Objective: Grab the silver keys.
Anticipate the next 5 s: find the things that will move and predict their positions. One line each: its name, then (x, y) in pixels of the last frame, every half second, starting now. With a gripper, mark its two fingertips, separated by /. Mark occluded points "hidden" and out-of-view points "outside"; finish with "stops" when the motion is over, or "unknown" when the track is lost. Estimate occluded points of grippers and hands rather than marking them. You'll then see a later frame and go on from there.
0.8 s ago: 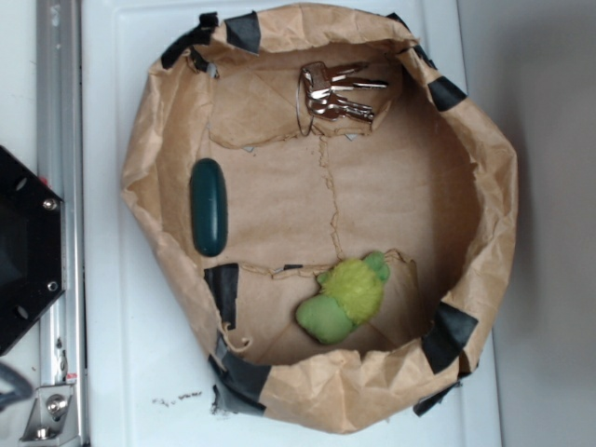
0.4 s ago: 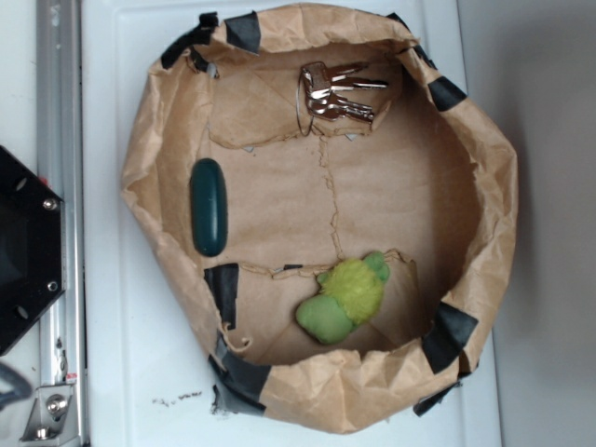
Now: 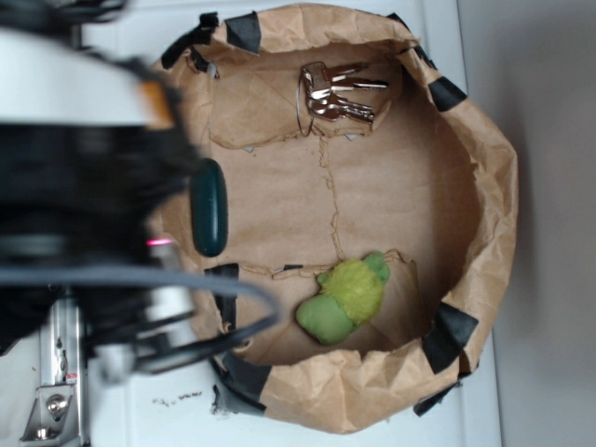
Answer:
robot's right gripper: (140, 155)/(171, 294) (273, 129)/(338, 238) (270, 129)/(353, 203) (265, 130)/(351, 198) (267, 136)/(349, 198) (270, 162)/(342, 216) (288, 162)/(362, 205) (290, 123)/(364, 159) (299, 115)/(372, 151) stops

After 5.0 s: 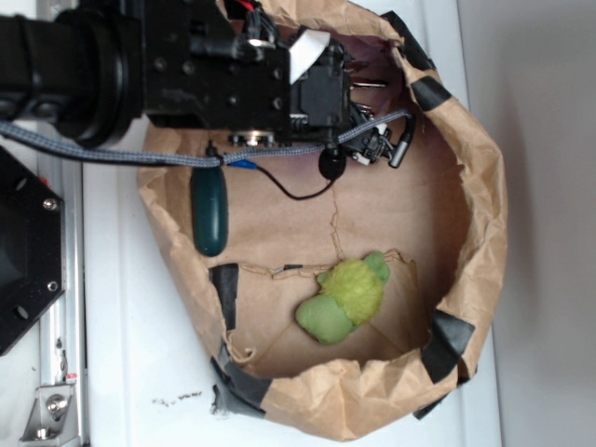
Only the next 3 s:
robot's right gripper: (304, 116)/(374, 151) (313, 124)/(364, 151) (327, 135)/(348, 146) (324, 127)/(344, 137) (324, 128)/(343, 137) (321, 135)/(342, 147) (337, 148)/(363, 165)

